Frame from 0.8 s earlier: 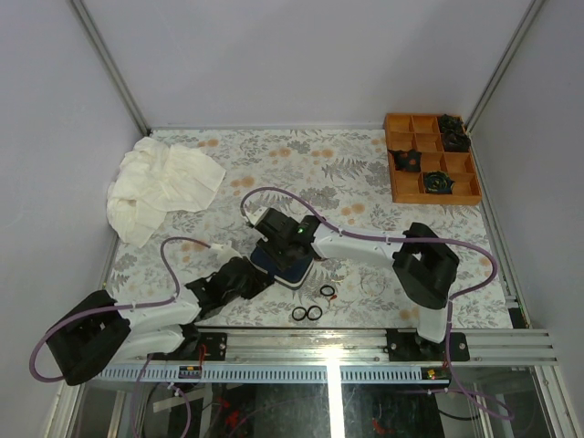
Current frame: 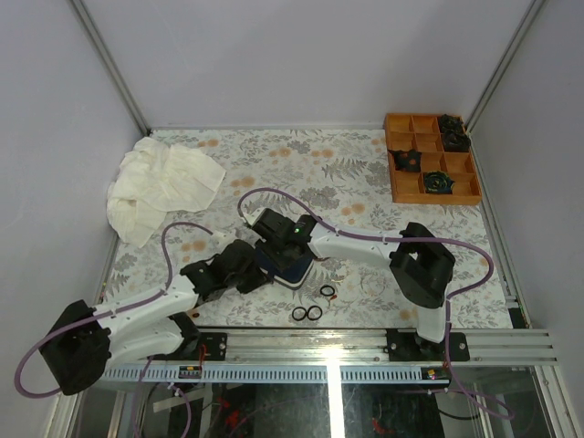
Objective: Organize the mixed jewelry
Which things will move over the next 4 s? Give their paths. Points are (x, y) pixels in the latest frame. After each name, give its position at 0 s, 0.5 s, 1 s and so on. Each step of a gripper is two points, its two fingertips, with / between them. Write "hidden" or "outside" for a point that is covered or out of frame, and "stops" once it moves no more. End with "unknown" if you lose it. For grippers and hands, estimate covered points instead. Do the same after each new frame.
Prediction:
navy blue jewelry case: (282, 265) (282, 265) (282, 264) (284, 259) (285, 250) (284, 242) (284, 240) (286, 244) (290, 249)
robot's left gripper: (269, 279)/(269, 279) (268, 283)/(268, 283) (272, 280)/(272, 280) (274, 276)/(274, 276) (278, 269)/(278, 269) (281, 262)/(281, 262) (281, 261)/(281, 261) (274, 258)/(274, 258) (264, 254)/(264, 254)
robot's right gripper: (280, 266)/(287, 258) (280, 266)/(287, 258) (280, 266)/(288, 257) (282, 263)/(289, 255) (282, 254)/(290, 247) (282, 247)/(290, 240) (278, 245)/(290, 236) (276, 244)/(290, 235) (280, 247)/(298, 235)

